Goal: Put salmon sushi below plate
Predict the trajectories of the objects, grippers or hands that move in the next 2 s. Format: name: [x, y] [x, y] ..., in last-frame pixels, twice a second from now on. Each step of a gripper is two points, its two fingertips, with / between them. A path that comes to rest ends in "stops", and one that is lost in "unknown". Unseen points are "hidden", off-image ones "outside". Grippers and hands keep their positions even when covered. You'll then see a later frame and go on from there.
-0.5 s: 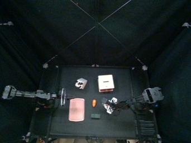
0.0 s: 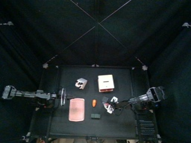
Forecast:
salmon sushi: [107, 105] [109, 112] [109, 117] stops
robot's right gripper: [106, 107]/[109, 103] [108, 114]/[109, 109] [109, 119]/[109, 113] [109, 120]/[110, 115] [109, 121]/[110, 114]

